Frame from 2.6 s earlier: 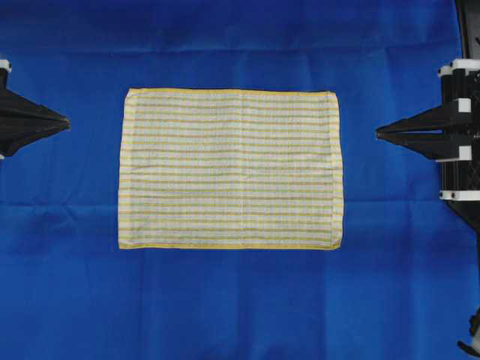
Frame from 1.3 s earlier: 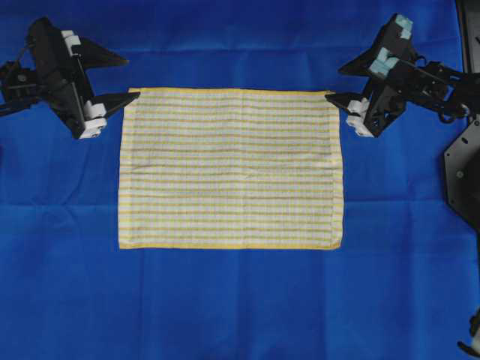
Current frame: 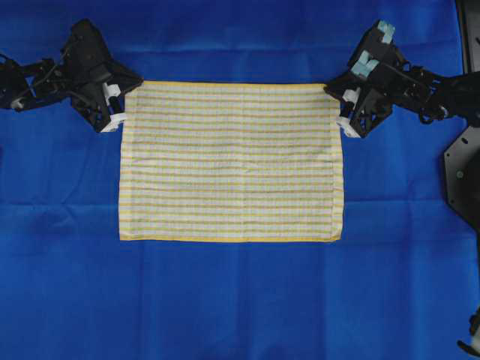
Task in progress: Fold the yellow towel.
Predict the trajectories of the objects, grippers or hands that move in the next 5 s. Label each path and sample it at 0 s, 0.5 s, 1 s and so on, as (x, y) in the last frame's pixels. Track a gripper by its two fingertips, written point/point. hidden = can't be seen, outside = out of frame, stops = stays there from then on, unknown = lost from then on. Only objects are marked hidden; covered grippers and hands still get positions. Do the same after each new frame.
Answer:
yellow checked towel: (231, 163) (231, 159) (231, 164) (231, 186) (230, 196) stops
robot's left gripper: (135, 83)/(136, 86) (129, 71)/(130, 74) (133, 88)/(134, 91) (128, 155)/(129, 159) (124, 193)/(124, 197) (133, 200)/(133, 204) (130, 182)/(127, 224) (131, 139)/(132, 175) (133, 125)/(138, 159) (132, 141)/(135, 160) (132, 154)/(132, 158)
robot's right gripper: (328, 89)/(331, 85) (333, 83)/(337, 78) (332, 95)/(335, 90) (332, 164)/(333, 158) (329, 210)/(330, 203) (330, 222)/(331, 215) (326, 242)/(330, 201) (326, 184)/(337, 149) (326, 175)/(340, 144) (327, 173)/(338, 151) (331, 166)/(333, 160)

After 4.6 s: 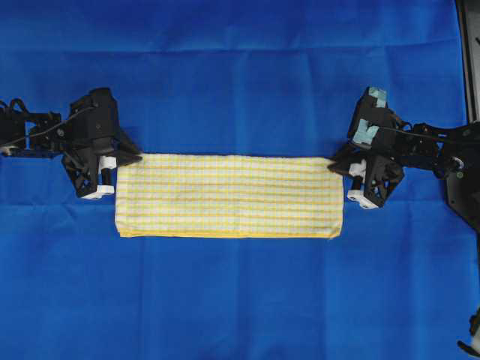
yellow checked towel: (229, 196) (227, 195) (222, 173) (221, 148) (232, 137) (244, 126) (263, 121) (278, 124) (287, 127) (271, 139) (250, 148)
robot's left gripper: (133, 151)/(134, 158) (128, 154)/(129, 158) (118, 139)/(118, 144) (105, 132)/(105, 137) (113, 161)/(112, 165) (155, 198)/(155, 203) (252, 225)/(251, 230) (284, 232)/(284, 237) (309, 237)/(309, 242) (266, 238)/(265, 243) (227, 240)/(226, 244)
robot's right gripper: (330, 168)/(335, 157) (330, 164)/(332, 159) (335, 150)/(336, 145) (336, 143)/(338, 137) (331, 88)/(334, 84) (311, 32)/(315, 28) (285, 6)/(290, 2) (280, 5)/(284, 0) (293, 12)/(297, 7) (255, 26)/(259, 21) (220, 32)/(223, 27)

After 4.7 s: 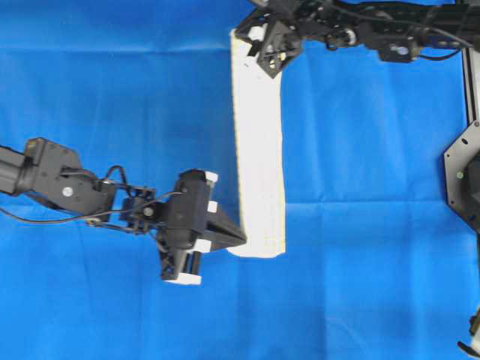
yellow checked towel: (259, 147) (244, 149) (237, 152) (232, 155) (232, 155) (232, 155) (232, 155) (232, 155) (232, 151) (233, 149) (233, 143)
robot's left gripper: (245, 240)/(244, 244) (224, 240)/(223, 245) (223, 231)/(219, 256) (192, 189)/(190, 213) (172, 121)/(173, 145) (168, 103)/(171, 127) (182, 47)/(195, 85) (195, 35)/(211, 67) (198, 43)/(204, 53) (205, 44)/(207, 49) (208, 35)/(210, 40)
robot's right gripper: (233, 29)/(237, 24) (219, 34)/(223, 29) (212, 53)/(224, 33) (236, 58)/(253, 29) (287, 90)/(302, 56) (285, 97)/(299, 63) (264, 57)/(287, 25) (257, 57)/(280, 30) (261, 54)/(268, 46) (264, 52)/(269, 48) (264, 43)/(268, 39)

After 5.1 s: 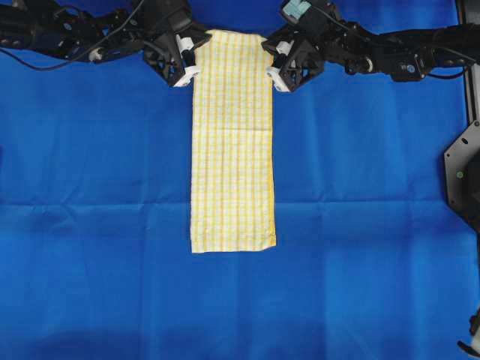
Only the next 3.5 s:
yellow checked towel: (233, 142) (233, 163) (233, 182) (232, 192) (231, 197) stops
robot's left gripper: (207, 33)/(209, 38) (207, 87)/(209, 92) (201, 179)/(201, 185) (198, 222)/(197, 229) (200, 228)/(199, 234) (192, 213)/(186, 247) (134, 186)/(127, 222) (81, 146)/(75, 182)
robot's right gripper: (264, 44)/(269, 39) (270, 94)/(274, 89) (269, 171)/(272, 165) (266, 215)/(268, 208) (264, 227)/(266, 220) (266, 241)/(274, 203) (324, 208)/(324, 166) (374, 179)/(373, 137)

